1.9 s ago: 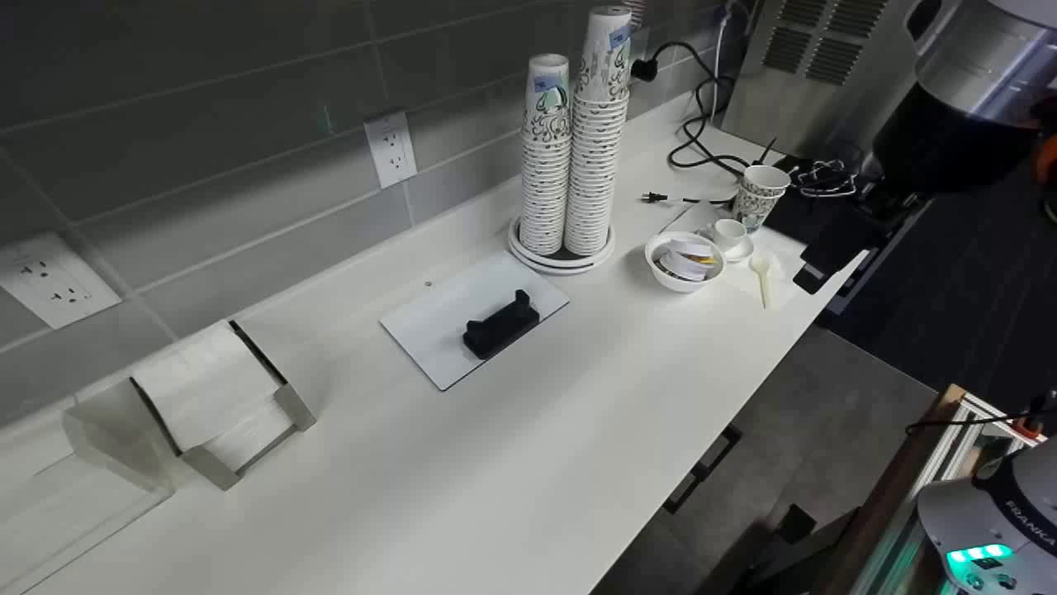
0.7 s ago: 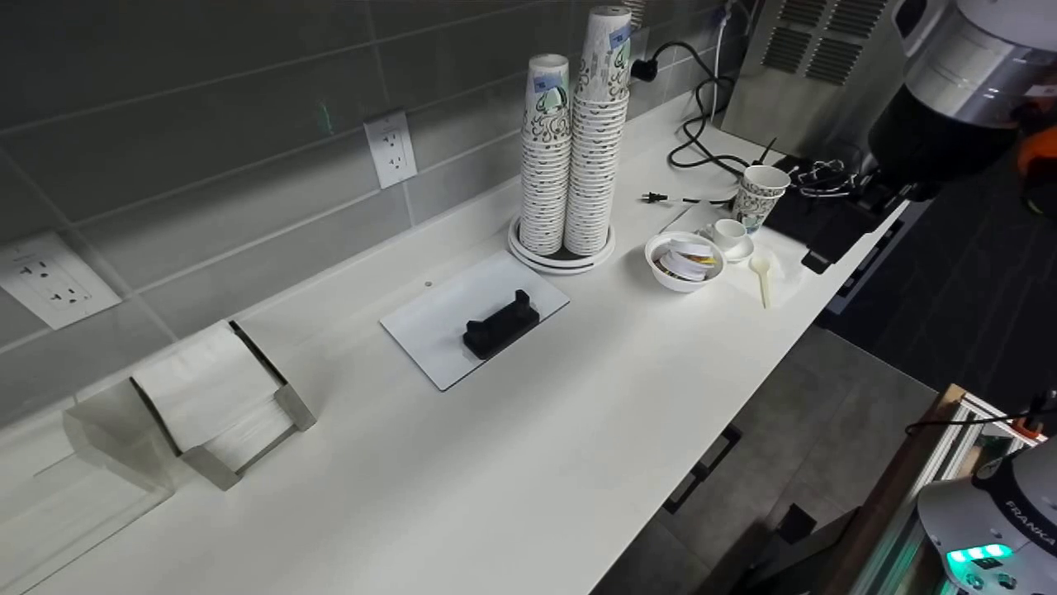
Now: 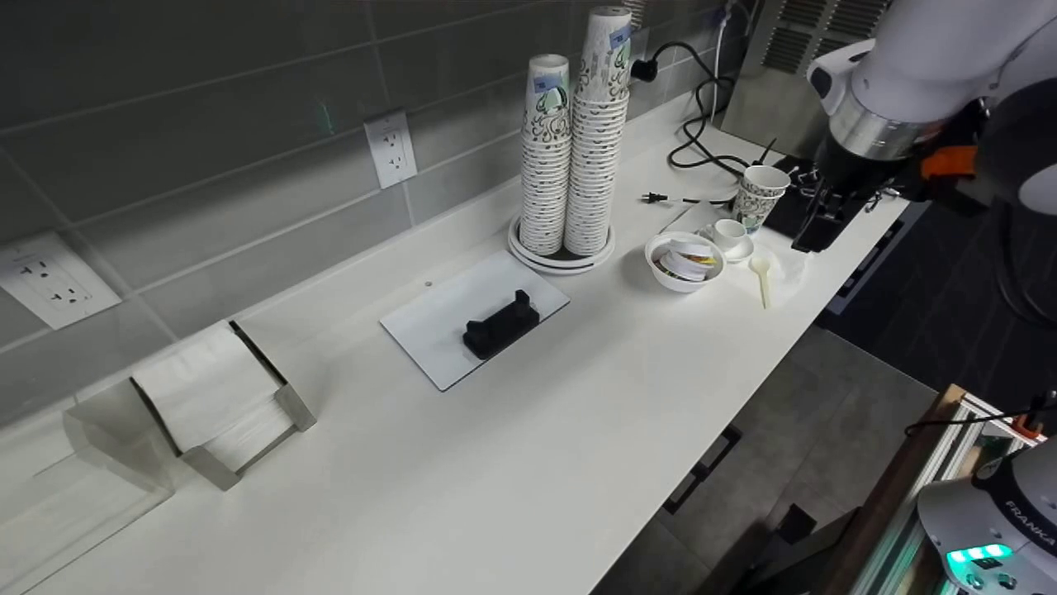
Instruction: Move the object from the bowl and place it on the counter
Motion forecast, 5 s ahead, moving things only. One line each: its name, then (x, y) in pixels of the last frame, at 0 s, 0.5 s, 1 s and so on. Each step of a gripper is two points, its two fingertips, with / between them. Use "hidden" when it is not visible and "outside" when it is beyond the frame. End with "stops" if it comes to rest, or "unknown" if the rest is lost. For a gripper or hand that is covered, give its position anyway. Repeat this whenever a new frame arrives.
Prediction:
gripper: (823, 191)/(801, 242) (788, 185)/(777, 234) (779, 192)/(771, 240) (772, 189)/(765, 237) (740, 183)/(734, 230) (711, 195)/(704, 239) (692, 215)/(683, 256) stops

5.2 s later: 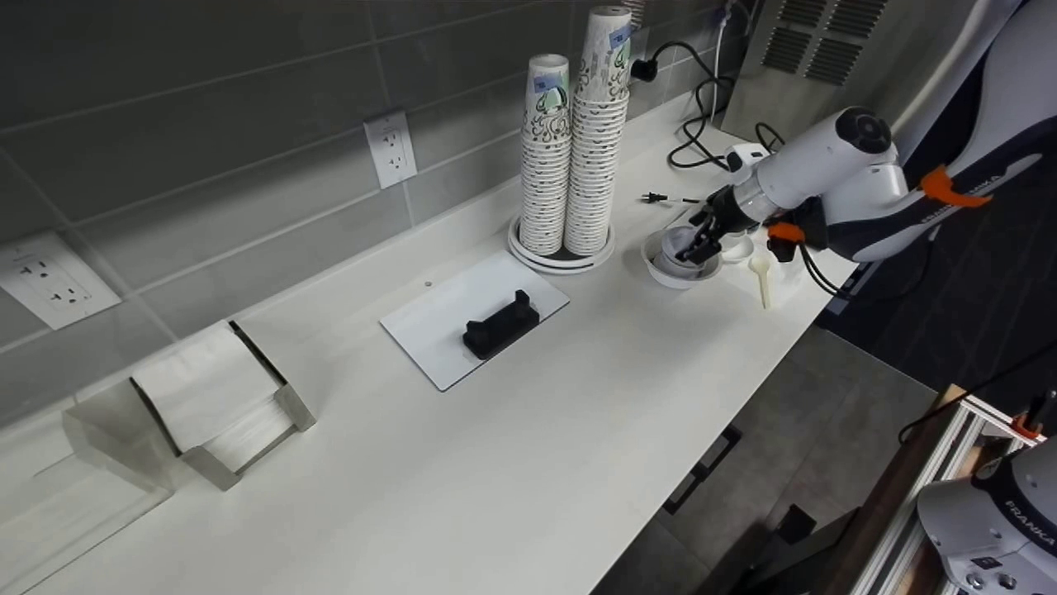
small white dish with yellow packet: (685, 258) (685, 256) (683, 255) (682, 253) (682, 253) (680, 253) (675, 256) (668, 261) (663, 263) (656, 264) (649, 264)
small white plastic cup: (679, 246) (678, 246) (660, 238) (616, 214) stops
gripper: (691, 225)/(679, 258) (689, 233)/(676, 262) (685, 238)/(675, 259) (684, 233)/(674, 256) (685, 228)/(673, 253) (685, 232)/(672, 262) (672, 253)/(664, 280) (664, 267)/(661, 276) (663, 273)/(662, 274) (665, 275)/(664, 275) (671, 259)/(670, 260)

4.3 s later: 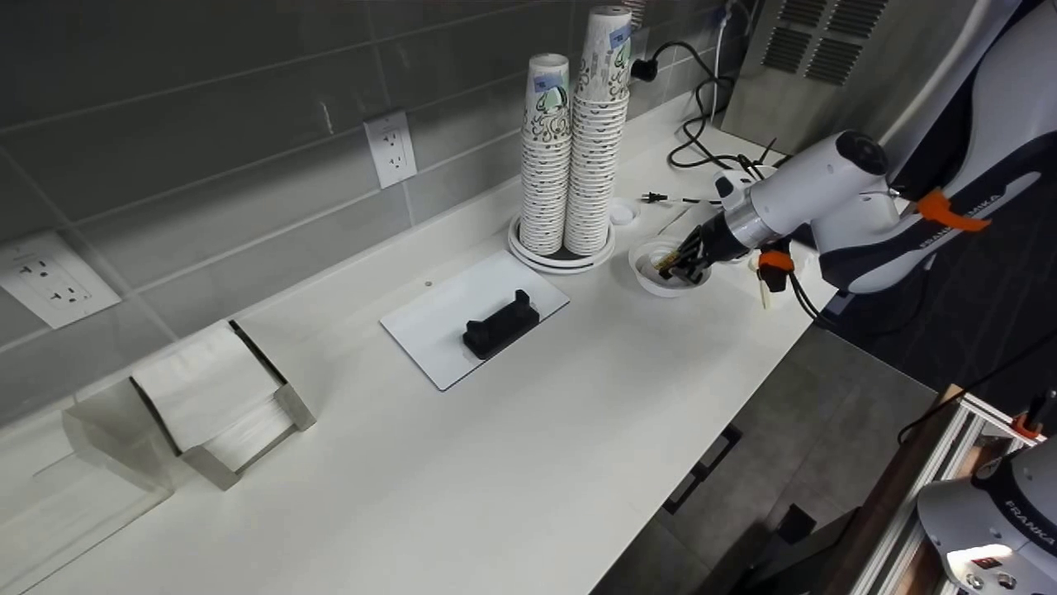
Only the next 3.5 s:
small white dish with yellow packet: (659, 264) (651, 264) (644, 263) (634, 268) (616, 297) (601, 319) stops
gripper: (663, 276)/(662, 276) (670, 268)/(669, 269) (662, 250)/(662, 251) (639, 288)/(639, 288) (618, 317)/(618, 318) (611, 335)/(612, 338) (598, 321)/(611, 348) (626, 289)/(635, 339)

